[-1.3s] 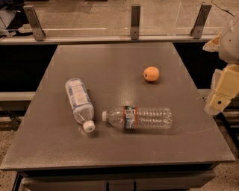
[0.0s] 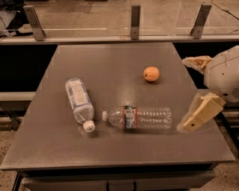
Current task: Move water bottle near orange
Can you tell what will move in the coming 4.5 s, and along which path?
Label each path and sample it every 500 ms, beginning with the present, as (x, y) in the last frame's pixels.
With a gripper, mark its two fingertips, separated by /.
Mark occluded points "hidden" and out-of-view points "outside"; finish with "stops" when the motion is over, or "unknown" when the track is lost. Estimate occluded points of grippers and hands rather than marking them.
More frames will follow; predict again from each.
clear water bottle with red-edged label: (139, 118) (139, 118) (139, 118) (139, 118) (139, 118) (138, 118) (137, 119) (136, 116) (144, 94) (151, 76)
robot gripper: (182, 61)/(179, 129) (159, 68)/(160, 133) (142, 74)/(148, 139) (145, 78)/(150, 140) (150, 84)/(155, 144) (149, 97)/(154, 148) (147, 106)/(150, 142) (147, 105)/(146, 130) (156, 84)/(154, 110) (164, 67)/(162, 95)

